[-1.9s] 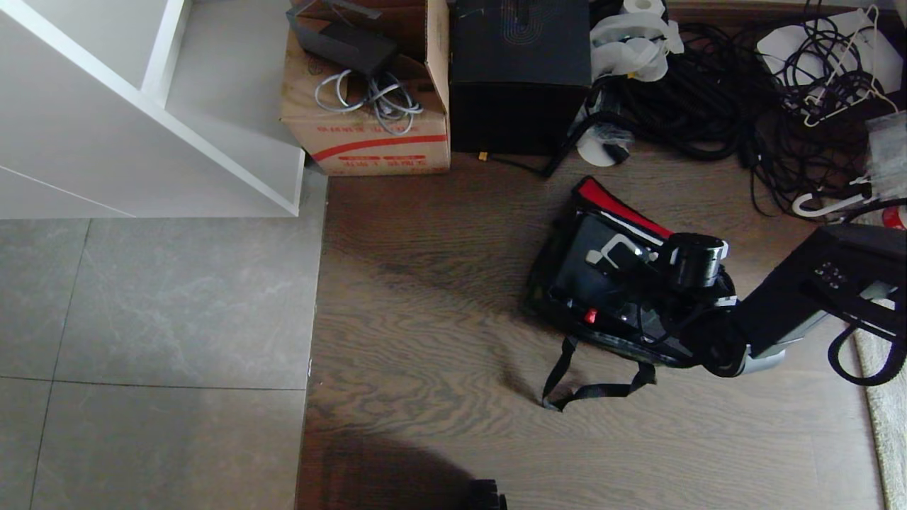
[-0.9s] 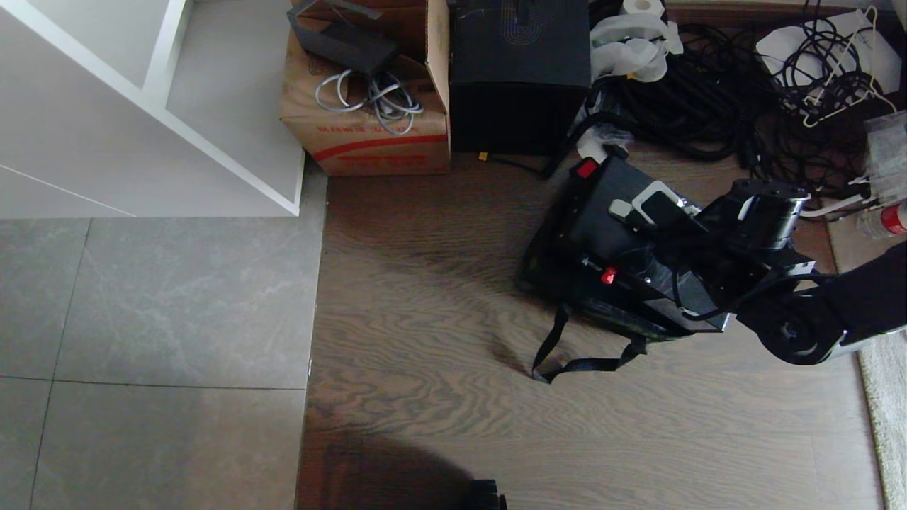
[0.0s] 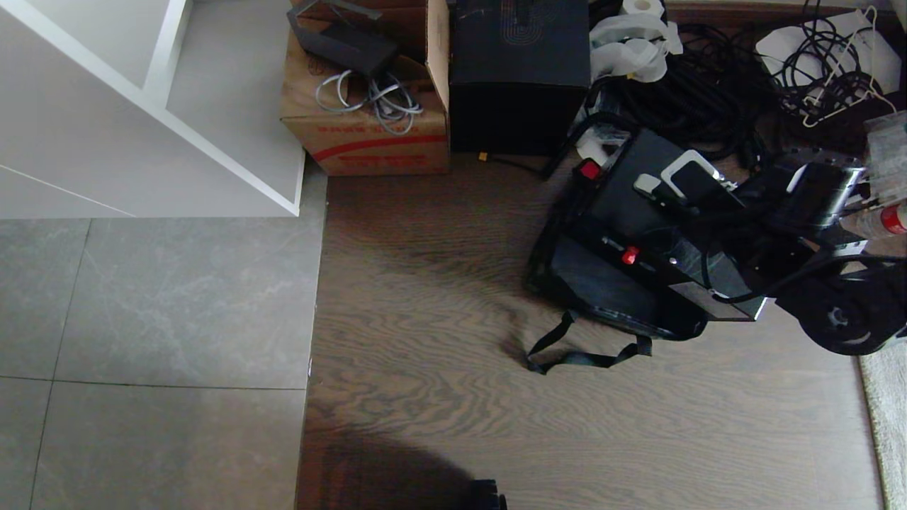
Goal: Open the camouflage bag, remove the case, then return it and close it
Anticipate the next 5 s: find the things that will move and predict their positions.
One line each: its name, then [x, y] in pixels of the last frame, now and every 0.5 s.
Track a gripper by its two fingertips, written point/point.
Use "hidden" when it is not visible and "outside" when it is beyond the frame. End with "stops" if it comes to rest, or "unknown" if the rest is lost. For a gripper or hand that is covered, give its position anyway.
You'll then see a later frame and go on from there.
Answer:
camouflage bag with red flap: [619, 252] [622, 253] [623, 254] [624, 254] [625, 254] [610, 260] [595, 266] [551, 277] [536, 281] stops
black case with handle: [672, 229] [705, 218] [729, 219] [752, 220] [775, 222] [743, 234] [710, 246] [665, 248] [662, 244] [678, 242] [689, 252]
robot's right gripper: [717, 184]/[725, 178] [768, 170]/[778, 163] [832, 161]/[843, 154] [864, 164]/[875, 158] [867, 177]/[876, 172] [841, 190]/[848, 186] [762, 208]/[768, 204] [697, 216]/[703, 211] [716, 212]/[722, 208] [735, 212]/[741, 208] [733, 227]/[738, 223]

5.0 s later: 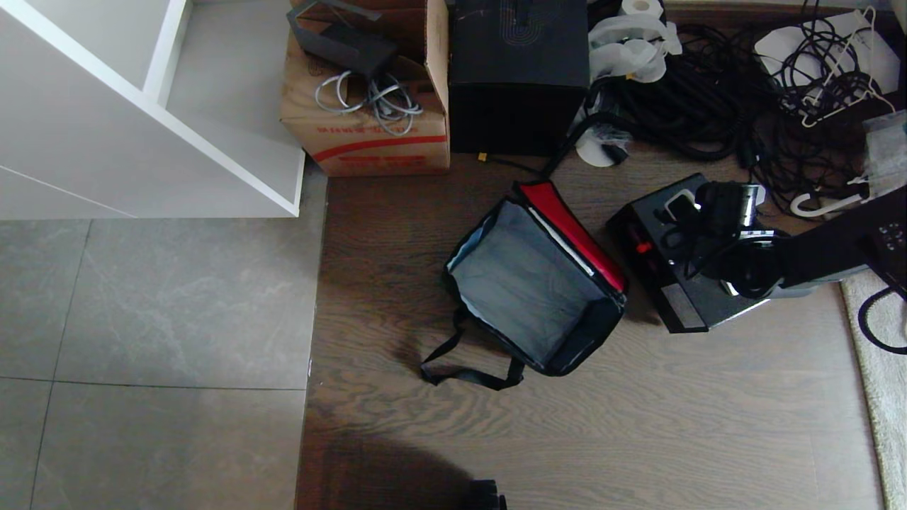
robot's right gripper: [733, 227]/[738, 223] [697, 263]/[723, 242] [663, 283]/[700, 250] [704, 286]/[727, 265] [802, 348]/[803, 347] outside outside outside stops

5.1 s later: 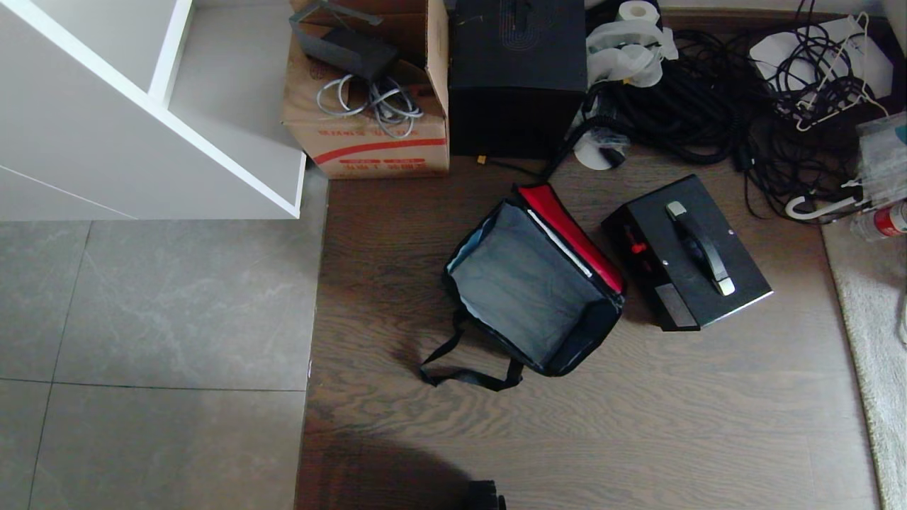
robot's right gripper: outside outside outside outside outside outside outside outside outside [805, 295]/[806, 295] [709, 274]/[712, 276]

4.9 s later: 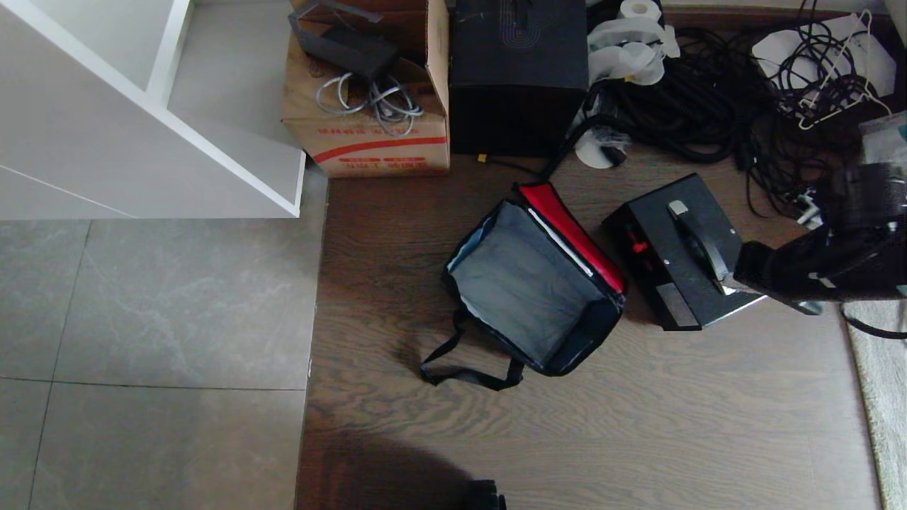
black case with handle: [687, 254] [687, 254] [687, 254] [687, 254] [687, 254] [687, 254] [691, 251] [694, 249] [693, 250] [701, 252] [720, 253]
robot's right gripper: [725, 282]/[726, 283] [673, 277]/[700, 282] [672, 291]/[716, 273] [705, 270]/[753, 234] [704, 260]/[756, 226] [699, 259]/[753, 229] [706, 253]/[761, 225] [739, 248]/[795, 219] [748, 255]/[775, 241] [753, 252]/[761, 248] [775, 236]/[784, 232]

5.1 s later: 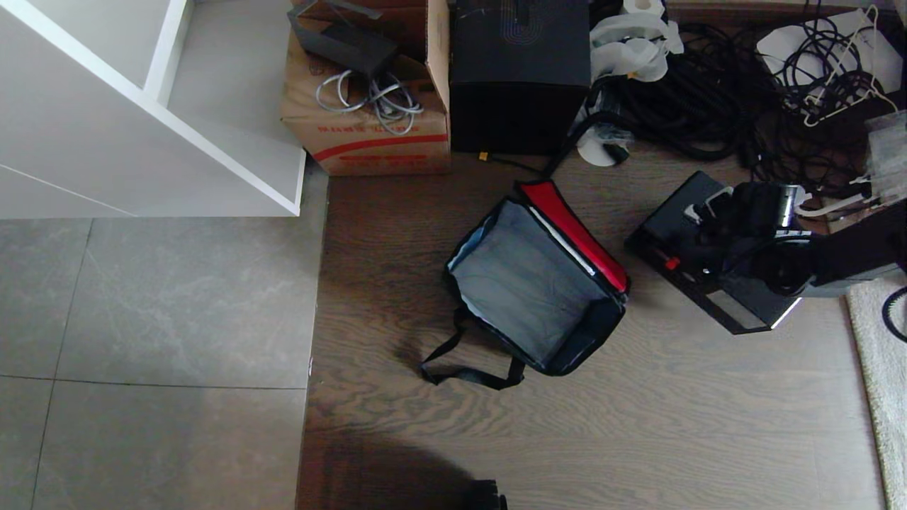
black case with handle: [723, 254] [750, 236] [737, 208] [706, 199] [703, 203] [693, 217] [704, 228] [695, 257] [690, 266] stops
robot's right gripper: [780, 233]/[789, 228] [824, 196]/[835, 190] [816, 167]/[827, 160] [773, 153]/[785, 145] [753, 157]/[764, 149] [746, 169]/[756, 163] [756, 194]/[766, 188] [749, 232]/[758, 228] [740, 264]/[746, 261] [714, 291]/[743, 276] [673, 279]/[712, 257]

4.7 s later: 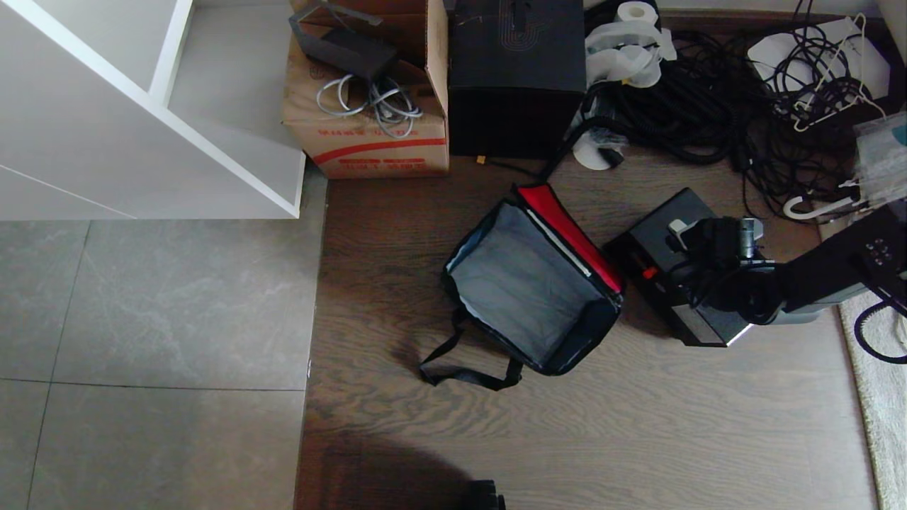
black case with handle: [689, 268] [689, 268] [689, 268] [689, 268] [689, 268] [698, 264] [702, 260] [700, 256] [698, 252] [697, 237] [696, 219]
robot's right gripper: [699, 289]/[734, 271] [662, 272]/[703, 246] [685, 254]/[727, 215] [696, 262]/[740, 221] [712, 251]/[762, 216] [729, 246]/[780, 213] [742, 251]/[792, 218] [747, 249]/[770, 233] [747, 227]/[753, 223] [762, 195]/[769, 191] [760, 172]/[768, 167]

